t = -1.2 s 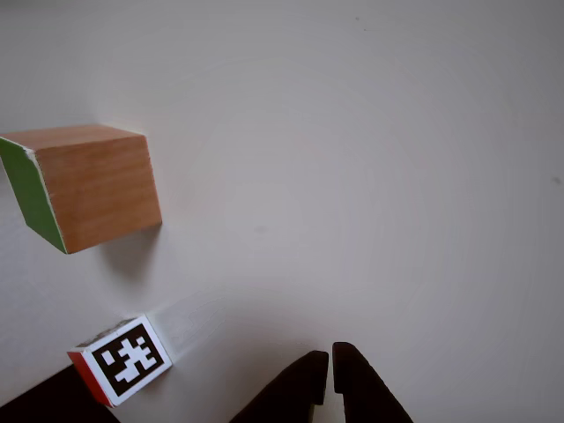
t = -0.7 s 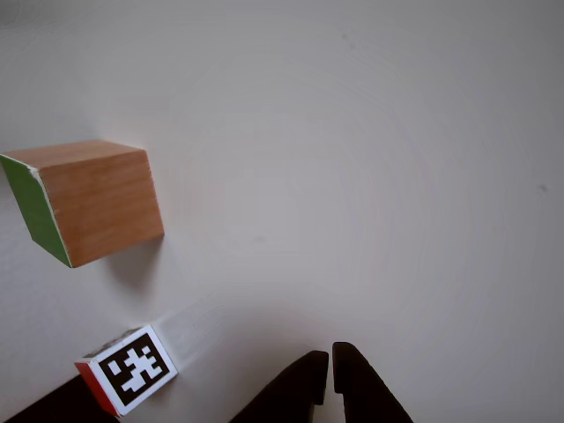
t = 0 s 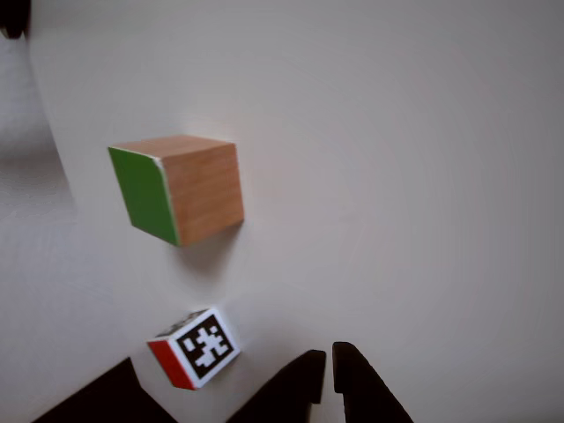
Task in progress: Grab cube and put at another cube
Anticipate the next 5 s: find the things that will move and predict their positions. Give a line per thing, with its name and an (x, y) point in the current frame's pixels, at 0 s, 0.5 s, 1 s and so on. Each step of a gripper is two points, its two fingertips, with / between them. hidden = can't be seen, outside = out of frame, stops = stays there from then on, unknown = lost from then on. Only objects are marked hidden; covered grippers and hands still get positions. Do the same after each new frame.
wooden cube with green face: (179, 187) (203, 201) (221, 214) (228, 228) (233, 261) (231, 293) (223, 321) (215, 349) (200, 379) (212, 381) (244, 367)
black robot gripper: (319, 352)/(340, 344) (219, 344)/(341, 340) (129, 344)/(341, 338) (109, 347)/(341, 338) (100, 349)/(341, 338) (95, 350)/(341, 338) (89, 352)/(341, 338) (82, 354)/(341, 338) (83, 354)/(341, 338) (105, 350)/(341, 338) (152, 345)/(341, 338)

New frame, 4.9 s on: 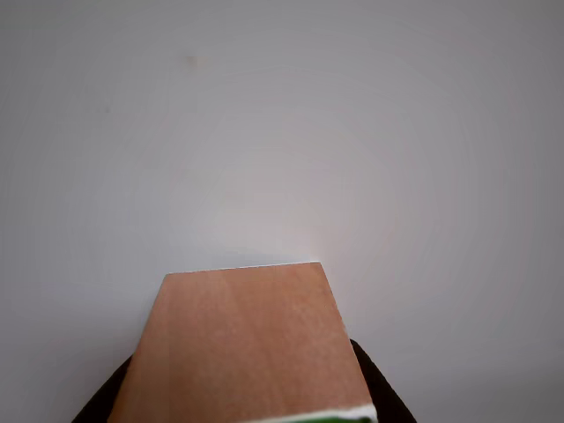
wooden cube with green face: (244, 367) (244, 367) (244, 367) (244, 367) (243, 366) (242, 365) (226, 351) (183, 169) (126, 310) (77, 421) (65, 421)
black robot gripper: (152, 345)/(341, 338) (152, 345)/(341, 338) (152, 345)/(341, 338) (152, 345)/(341, 338) (151, 345)/(341, 338) (149, 345)/(341, 338) (75, 355)/(341, 338) (0, 397)/(341, 338) (171, 370)/(341, 341) (309, 348)/(340, 343) (314, 350)/(340, 343)

